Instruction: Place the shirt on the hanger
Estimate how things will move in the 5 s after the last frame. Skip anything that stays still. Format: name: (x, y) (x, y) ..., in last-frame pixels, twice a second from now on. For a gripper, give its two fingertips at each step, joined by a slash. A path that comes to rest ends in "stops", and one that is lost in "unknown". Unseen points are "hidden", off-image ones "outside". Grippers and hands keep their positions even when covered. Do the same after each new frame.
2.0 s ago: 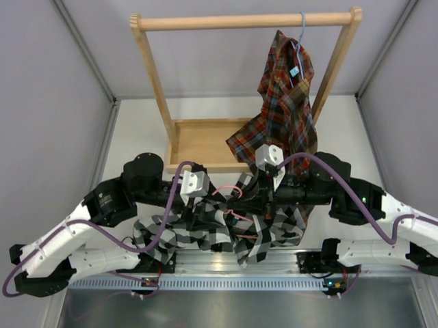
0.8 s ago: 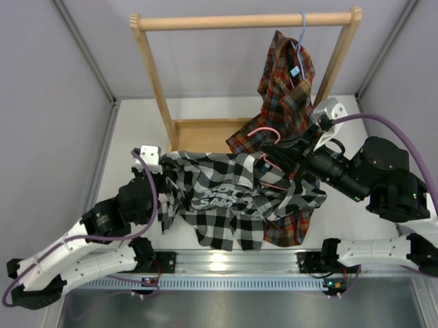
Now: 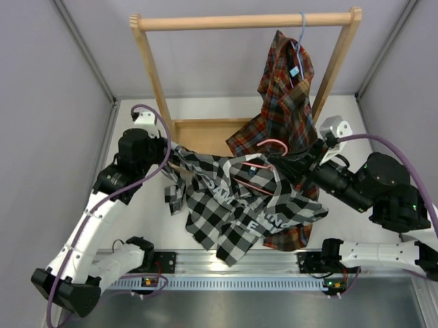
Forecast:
black and white checkered shirt: (241, 198) (236, 197) (237, 199) (239, 207) (238, 210) (237, 212) (233, 214) (235, 218) (236, 220) (238, 218) (240, 204)
pink hanger: (261, 173) (252, 171) (253, 171) (251, 177) (250, 183) (252, 184) (249, 192) (247, 196) (245, 197) (245, 193) (249, 170)
robot's left gripper: (162, 145)/(162, 145) (135, 129)/(164, 130) (179, 129)/(196, 152) (217, 153)/(224, 186) (225, 154)/(229, 182) (231, 180)/(231, 182) (229, 189)/(229, 191) (228, 195)/(228, 196) (228, 197)/(227, 199) (226, 196)/(226, 198) (195, 129)/(213, 155)
robot's right gripper: (267, 156)/(268, 156) (253, 151)/(253, 151) (256, 147)/(257, 147) (248, 159)/(248, 159) (245, 166)/(245, 166) (248, 167)/(248, 166) (281, 204)/(288, 180) (264, 224)/(266, 202) (260, 219)/(260, 204) (258, 204)/(259, 203) (262, 183)/(263, 182)

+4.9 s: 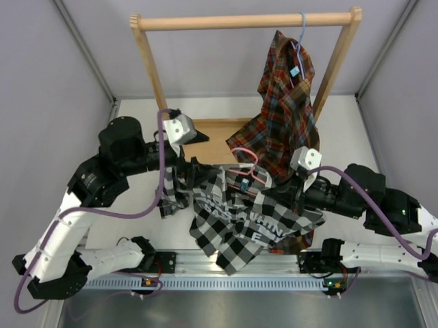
black and white checkered shirt: (240, 210) (246, 158) (258, 135) (252, 148) (242, 141) (237, 131) (237, 133) (237, 138) stops
pink hanger: (247, 179) (260, 104) (267, 59) (247, 64) (233, 56) (234, 49) (232, 59) (234, 61) stops
robot's left gripper: (209, 139)/(221, 169) (118, 145)/(149, 146) (128, 173)/(156, 173) (135, 176)/(162, 176) (134, 176)/(161, 176) (132, 177)/(159, 176) (132, 177)/(158, 175) (130, 177)/(156, 175) (126, 177)/(153, 173) (121, 178)/(148, 172) (124, 177)/(151, 174)
robot's right gripper: (261, 189)/(261, 188) (267, 123)/(268, 123) (270, 84)/(271, 84) (248, 93)/(249, 93) (228, 77)/(229, 77) (228, 63)/(229, 63) (228, 78)/(229, 78) (228, 82)/(240, 83) (255, 85)/(288, 82) (354, 132)/(392, 133) (341, 168)/(376, 169)

